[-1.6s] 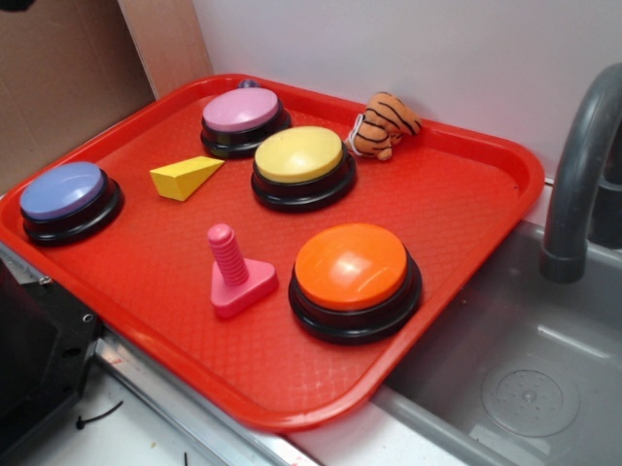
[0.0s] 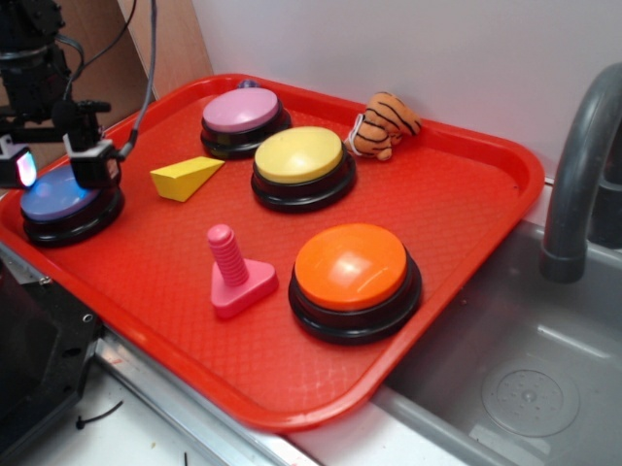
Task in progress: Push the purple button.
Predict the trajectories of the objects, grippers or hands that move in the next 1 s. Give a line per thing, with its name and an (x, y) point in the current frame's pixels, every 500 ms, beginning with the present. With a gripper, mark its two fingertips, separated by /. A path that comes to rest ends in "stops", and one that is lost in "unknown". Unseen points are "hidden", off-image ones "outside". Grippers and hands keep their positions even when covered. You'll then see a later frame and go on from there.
robot's right gripper: (24, 177)/(94, 177) (28, 196)/(94, 198) (23, 133)/(90, 137)

